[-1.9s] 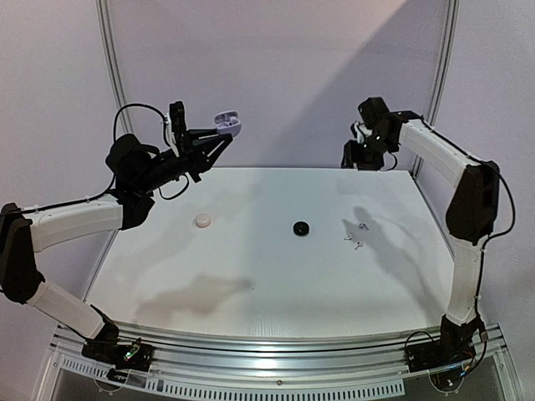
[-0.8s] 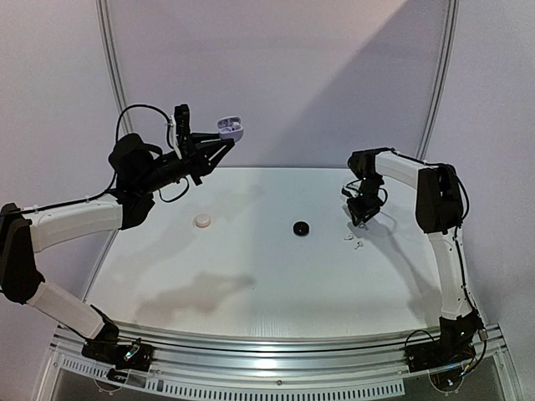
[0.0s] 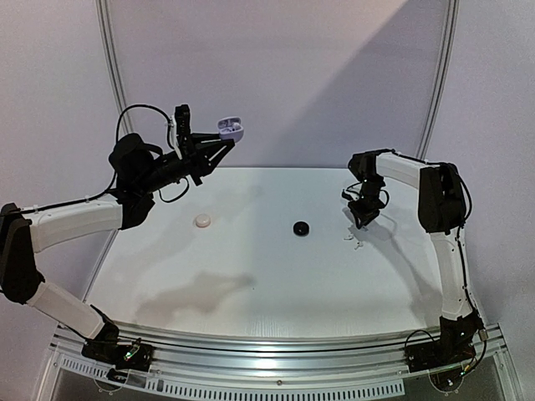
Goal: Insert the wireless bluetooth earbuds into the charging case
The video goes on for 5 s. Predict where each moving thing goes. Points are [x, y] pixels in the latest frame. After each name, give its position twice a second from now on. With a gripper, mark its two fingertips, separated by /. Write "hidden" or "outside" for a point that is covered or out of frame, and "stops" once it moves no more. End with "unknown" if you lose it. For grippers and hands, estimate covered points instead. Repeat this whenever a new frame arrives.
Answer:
purple earbud: [363, 227] [366, 216] hidden hidden hidden hidden hidden hidden hidden hidden hidden
robot's left gripper: [230, 138]/[232, 142] [230, 138]/[232, 142] [227, 132]/[230, 136] [226, 128]/[230, 132] stops
robot's right gripper: [360, 227]/[365, 225] [363, 222]/[367, 220] [320, 134]/[325, 133] [243, 83]/[248, 82] [218, 105]/[223, 102] [217, 115]/[223, 111] [220, 116]/[225, 112] stops

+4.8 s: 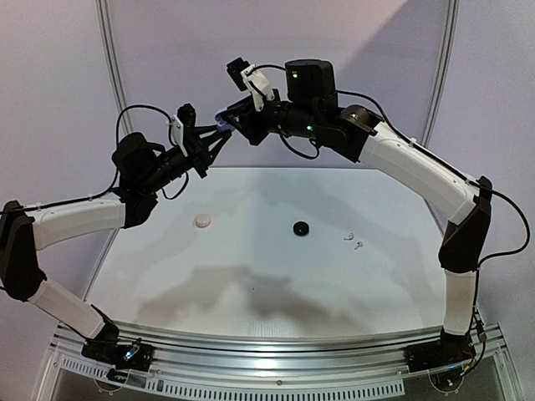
purple charging case: [226, 122] [226, 123] [226, 124] [228, 133] [233, 155] [234, 163] [237, 166] [239, 169] [240, 172] [239, 172] [240, 167]
robot's left gripper: [226, 128]/[230, 133] [226, 129]/[230, 133] [226, 130]/[230, 134] [228, 133]/[231, 137] [229, 159]/[232, 166] [229, 163]/[232, 170] [230, 164]/[233, 171] [232, 168]/[235, 175] [236, 180]/[236, 187] [236, 177]/[236, 184] [237, 172]/[237, 178]
robot's right gripper: [224, 116]/[230, 111] [221, 116]/[226, 111] [220, 118]/[226, 112] [212, 126]/[225, 113] [225, 88]/[237, 81] [225, 152]/[233, 147] [235, 157]/[243, 151] [239, 184]/[248, 169] [252, 181]/[262, 149] [236, 194]/[240, 167] [237, 184]/[240, 162]

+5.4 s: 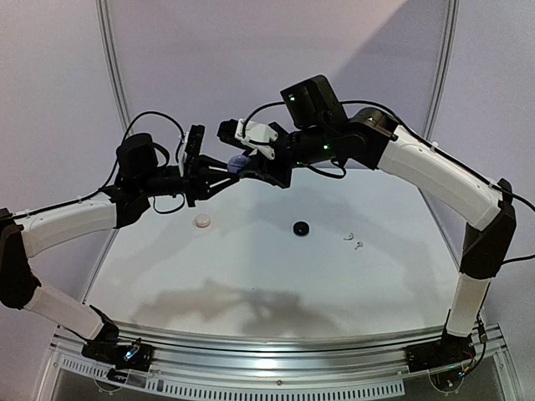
purple charging case: [239, 165] [237, 162] [238, 164] [233, 150] [232, 148] [230, 148] [228, 153] [227, 158] [228, 160] [228, 157] [228, 150]
robot's left gripper: [236, 170]/[237, 175] [234, 167]/[234, 171] [234, 167]/[234, 170] [231, 160]/[232, 163] [230, 156]/[231, 159] [227, 154]/[228, 158] [227, 157]/[228, 164] [227, 162]/[228, 170] [227, 164]/[227, 170] [229, 167]/[228, 171] [229, 159]/[228, 162]
robot's right gripper: [237, 176]/[240, 162] [235, 182]/[240, 156] [234, 192]/[240, 156] [234, 168]/[237, 144] [234, 164]/[236, 141] [233, 180]/[242, 141] [242, 166]/[248, 139] [229, 168]/[231, 158] [227, 170]/[229, 159] [232, 179]/[233, 157] [229, 165]/[232, 142]

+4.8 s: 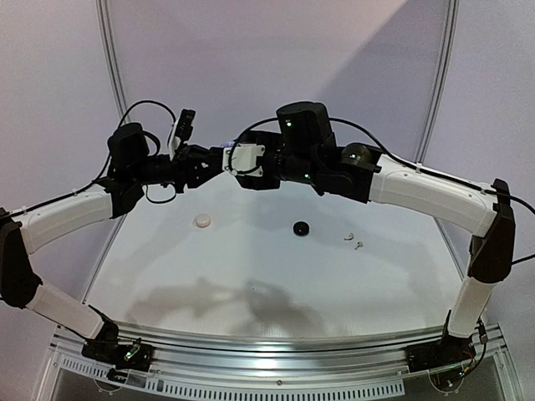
purple charging case: [228, 152] [227, 146] [227, 151] [227, 157] hidden hidden hidden [166, 220] stops
robot's left gripper: [229, 161]/[228, 164] [227, 155]/[227, 158] [226, 152]/[226, 155] [224, 163]/[226, 169] [189, 198]/[191, 204] [158, 214]/[159, 219] [158, 210]/[160, 225] [161, 214]/[164, 232] [193, 192]/[200, 213] [204, 204]/[213, 218] [202, 216]/[210, 228]
robot's right gripper: [230, 173]/[232, 146] [232, 156]/[233, 143] [231, 162]/[234, 138] [249, 175]/[263, 139] [262, 190]/[278, 159] [261, 185]/[278, 153] [261, 181]/[278, 149] [260, 181]/[277, 148] [261, 177]/[280, 146] stops

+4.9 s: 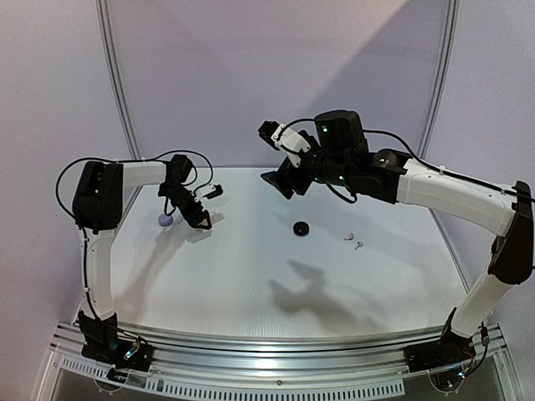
pink charging case: [202, 222] [209, 207] [216, 191] [223, 183] hidden hidden hidden [232, 188] [231, 186] [229, 180] [225, 148]
robot's left gripper: [202, 216]/[210, 228] [203, 217]/[208, 225] [212, 192]/[212, 206] [228, 172]/[226, 192] [228, 169]/[226, 189] [228, 169]/[226, 189] [228, 161]/[227, 190] [227, 174]/[225, 197] [228, 179]/[225, 196] [228, 180]/[226, 188] [223, 149]/[223, 154]
robot's right gripper: [263, 177]/[283, 148] [263, 177]/[284, 148] [275, 142]/[296, 131] [232, 171]/[247, 167] [221, 173]/[231, 172] [223, 177]/[228, 176] [223, 179]/[227, 178] [235, 185]/[237, 181] [231, 190]/[232, 183] [233, 190]/[234, 183] [239, 178]/[251, 154]

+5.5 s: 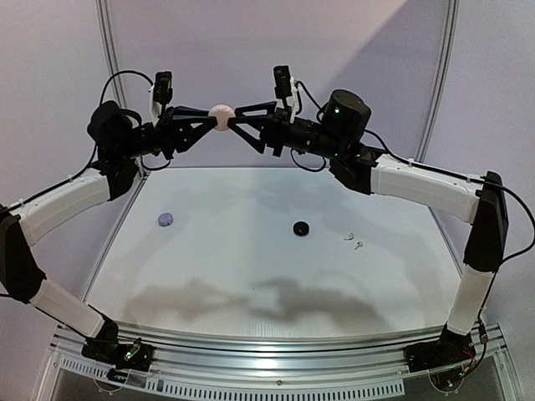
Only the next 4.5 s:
pink charging case: [222, 118] [225, 121] [240, 139] [237, 176] [232, 178] [233, 176] [223, 150] [220, 135] [220, 141] [224, 151]
robot's left gripper: [217, 117]/[216, 121] [217, 117]/[216, 122] [215, 141]/[215, 166] [223, 167]/[221, 188] [230, 172]/[228, 187] [230, 172]/[230, 181] [216, 140]/[215, 145] [214, 129]/[213, 133] [217, 130]/[214, 143] [225, 157]/[224, 172]
robot's right gripper: [229, 123]/[236, 114] [224, 127]/[226, 124] [243, 148]/[246, 142] [241, 187]/[242, 179] [237, 184]/[237, 176] [234, 188]/[236, 170] [250, 158]/[266, 136] [223, 140]/[228, 130] [221, 141]/[223, 136] [226, 153]/[228, 145]

